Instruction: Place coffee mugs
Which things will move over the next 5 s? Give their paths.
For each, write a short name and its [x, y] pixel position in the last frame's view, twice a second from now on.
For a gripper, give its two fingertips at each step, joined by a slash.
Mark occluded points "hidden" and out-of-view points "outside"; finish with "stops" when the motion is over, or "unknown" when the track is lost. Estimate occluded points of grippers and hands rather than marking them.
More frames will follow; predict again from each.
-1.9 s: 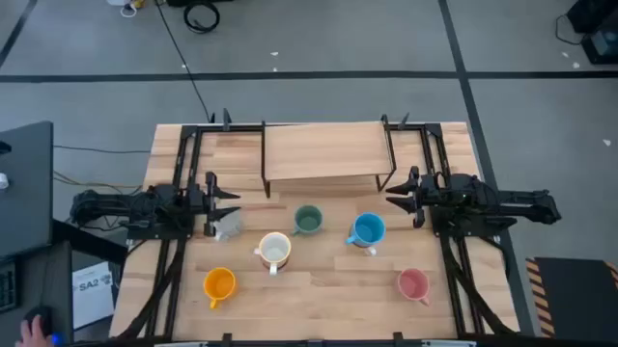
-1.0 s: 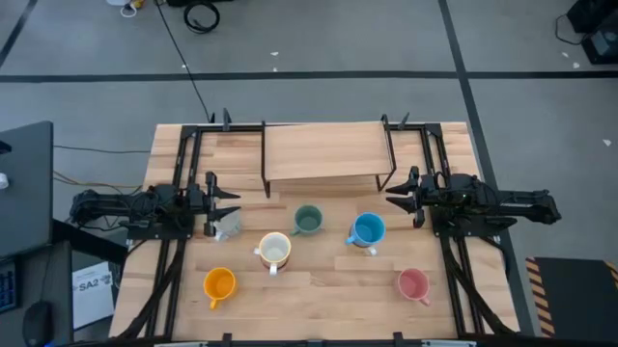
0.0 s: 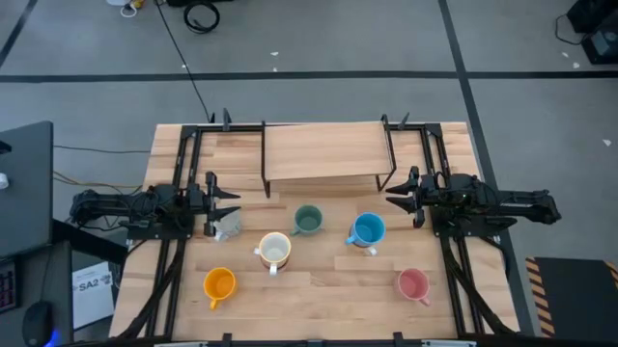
robot's right gripper: [386, 197]/[385, 190] [386, 197]/[385, 190] [396, 185]/[394, 178] [412, 175]/[408, 167] [393, 171]/[390, 163] [370, 192]/[369, 185] [362, 210]/[361, 203] [360, 217]/[358, 209] [362, 218]/[361, 210] [362, 222]/[361, 214] [361, 219]/[361, 216]

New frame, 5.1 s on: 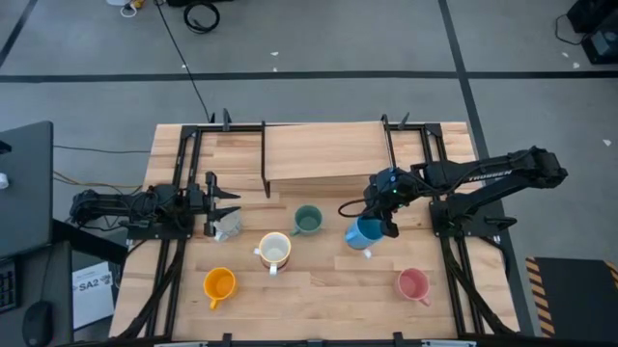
blue mug: [364, 231] [360, 227] [364, 177] [370, 125] [371, 111] [372, 116] stops
robot's right gripper: [361, 218]/[361, 216] [358, 211]/[357, 209] [364, 164]/[364, 161] [373, 101]/[374, 99] [381, 100]/[383, 99] [381, 111]/[382, 110] stops

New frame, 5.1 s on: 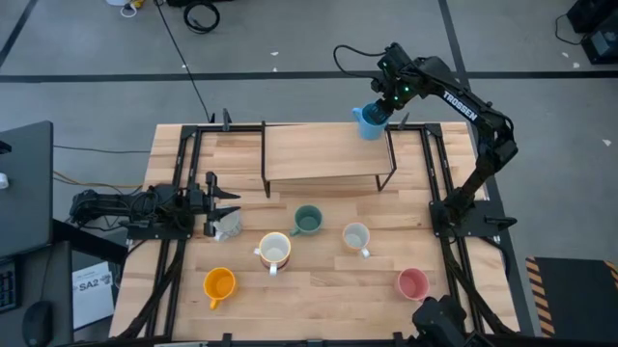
robot's right gripper: [377, 114]/[383, 109] [377, 114]/[384, 108] [377, 112]/[384, 105] [377, 91]/[385, 84] [349, 101]/[353, 93] [332, 151]/[330, 139] [324, 212]/[317, 199] [322, 237]/[316, 225] [320, 239]/[314, 228] [316, 236]/[311, 223] [316, 232]/[312, 221]

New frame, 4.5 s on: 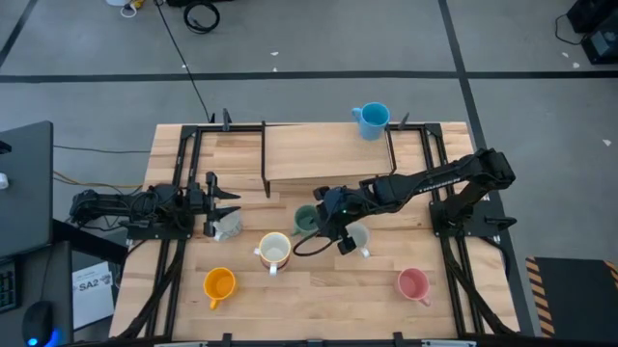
robot's right gripper: [316, 236]/[311, 223] [316, 232]/[312, 221] [319, 232]/[315, 223] [318, 235]/[317, 233] [314, 237]/[315, 234] [312, 238]/[313, 234] [310, 241]/[312, 232] [310, 242]/[311, 234] [312, 230]/[313, 222] [324, 207]/[329, 199] [323, 210]/[328, 202]

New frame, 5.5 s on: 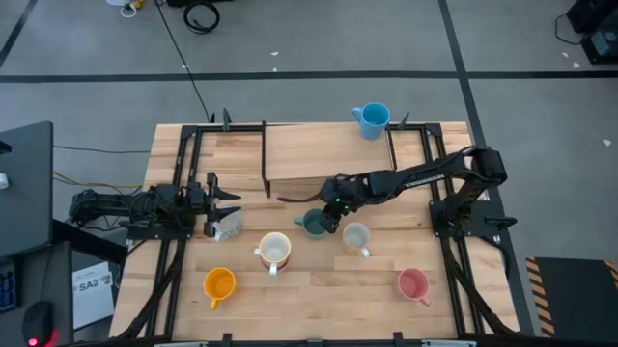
green mug: [315, 224] [318, 224] [320, 225] [320, 207] [324, 173] [333, 141] [335, 135] [339, 139] stops
robot's right gripper: [321, 216]/[326, 209] [322, 218]/[325, 212] [325, 216]/[326, 215] [327, 204]/[328, 202] [332, 159]/[334, 158] [345, 138]/[347, 137] [347, 134]/[349, 134] [352, 137]/[354, 137] stops

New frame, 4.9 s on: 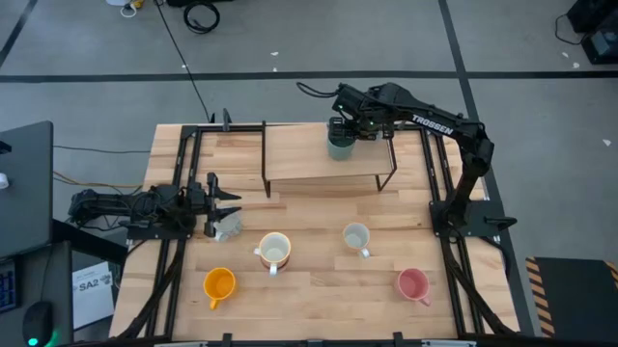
green mug: [340, 142] [339, 141] [337, 141] hidden hidden hidden hidden hidden hidden hidden [345, 123]
robot's right gripper: [349, 137]/[357, 138] [347, 137]/[355, 137] [339, 117]/[347, 117] [318, 147]/[324, 141] [325, 154]/[329, 147] [328, 149]/[333, 143] [330, 143]/[334, 138] [333, 137]/[337, 132] [335, 133]/[339, 128] [331, 128]/[335, 123] [315, 157]/[318, 151]

